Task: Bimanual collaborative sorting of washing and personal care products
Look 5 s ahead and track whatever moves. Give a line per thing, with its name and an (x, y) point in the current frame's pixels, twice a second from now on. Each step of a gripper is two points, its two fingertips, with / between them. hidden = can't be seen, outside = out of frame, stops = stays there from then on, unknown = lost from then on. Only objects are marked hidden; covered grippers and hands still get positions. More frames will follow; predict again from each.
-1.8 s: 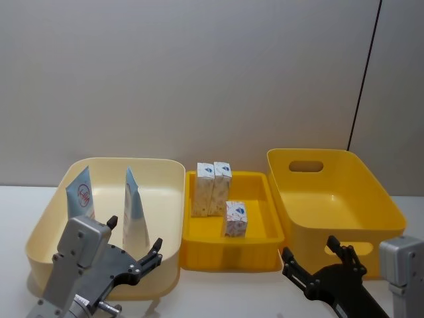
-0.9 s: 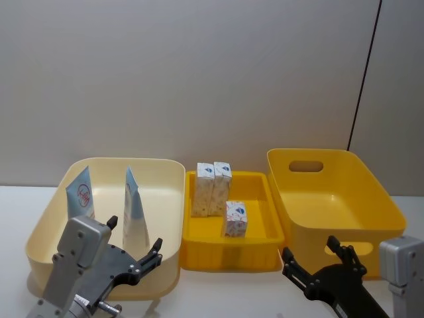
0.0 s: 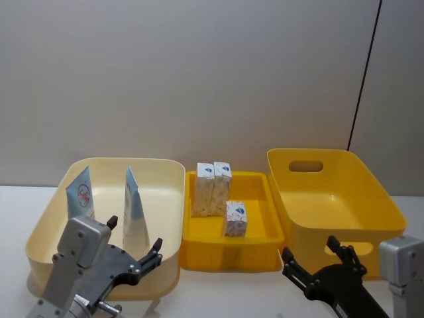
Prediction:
robot's right gripper: (285, 250)/(329, 237) (280, 252)/(323, 237) (261, 254)/(301, 238) (250, 223)/(291, 214) (240, 215)/(282, 208) (230, 215)/(270, 209) (222, 215)/(261, 209) (216, 221)/(255, 216) (218, 223)/(252, 218) (226, 222)/(244, 220) (227, 220)/(244, 218)

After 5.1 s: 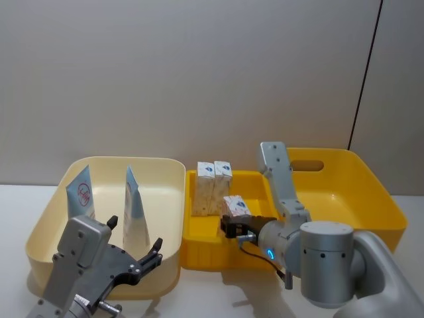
white patterned tissue pack: (235, 219) (239, 201) (277, 174) (315, 148) (339, 140) (333, 167) (316, 191) (297, 211) stops
robot's left gripper: (115, 217)/(158, 239) (115, 217)/(158, 239) (115, 217)/(158, 239) (115, 217)/(158, 239) (115, 217)/(158, 239) (115, 217)/(158, 239) (115, 217)/(158, 239) (115, 217)/(158, 239) (120, 209)/(161, 232) (110, 203)/(150, 225) (110, 197)/(148, 218)
robot's right gripper: (226, 219)/(243, 216) (227, 194)/(244, 192) (246, 149)/(264, 148) (311, 114)/(331, 113) (335, 132)/(355, 131) (327, 155)/(345, 154) (318, 160)/(346, 159) (311, 163)/(352, 162) stops

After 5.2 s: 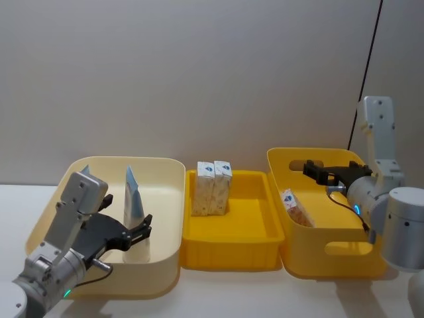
blue and white tube: (135, 216) (135, 216) (137, 216) (139, 216) (141, 215) (142, 214) (142, 214) (152, 184) (164, 141) (165, 123) (166, 119)
robot's left gripper: (111, 195)/(148, 216) (114, 191)/(150, 211) (122, 187)/(158, 207) (132, 189)/(155, 202) (139, 193)/(148, 199) (139, 193)/(148, 198) (140, 193)/(148, 198) (151, 165)/(159, 171) (160, 123)/(169, 129) (158, 102)/(167, 107) (158, 101)/(167, 106)
robot's right gripper: (310, 163)/(351, 162) (310, 163)/(351, 162) (310, 163)/(351, 162) (310, 163)/(351, 162) (310, 163)/(351, 162) (310, 163)/(351, 162) (310, 163)/(351, 162) (310, 163)/(351, 162) (309, 163)/(350, 162) (293, 160)/(333, 154) (266, 164)/(303, 150)

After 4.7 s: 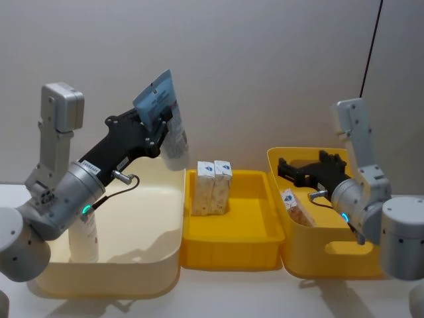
blue and white tube: (166, 120) (167, 119) (174, 120) (175, 124) (176, 128) (178, 134) (181, 136) (181, 137) (181, 138) (186, 137) (212, 127)
robot's left gripper: (158, 102)/(167, 106) (159, 100)/(169, 105) (167, 101)/(176, 106) (169, 106)/(178, 110) (169, 109)/(178, 113) (170, 117)/(179, 121) (175, 118)/(184, 122) (177, 117)/(186, 121) (178, 117)/(187, 121) (177, 115)/(189, 121) (170, 110)/(199, 125)
robot's right gripper: (282, 161)/(320, 152) (256, 167)/(292, 151) (238, 168)/(273, 147) (209, 176)/(239, 146) (194, 182)/(219, 146) (183, 174)/(208, 138) (168, 181)/(194, 146) (165, 179)/(184, 154) stops

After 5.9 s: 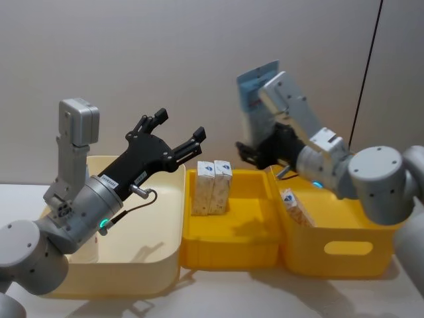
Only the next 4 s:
blue and white tube: (259, 110) (298, 111) (308, 149) (314, 191) (325, 205) (330, 211) (328, 211) stops
robot's right gripper: (239, 144)/(259, 126) (283, 146)/(304, 130) (303, 161)/(322, 147) (308, 181)/(333, 164) (312, 187)/(338, 170) (313, 183)/(339, 165) (318, 183)/(346, 161) (330, 189)/(361, 163) (353, 201)/(387, 169)

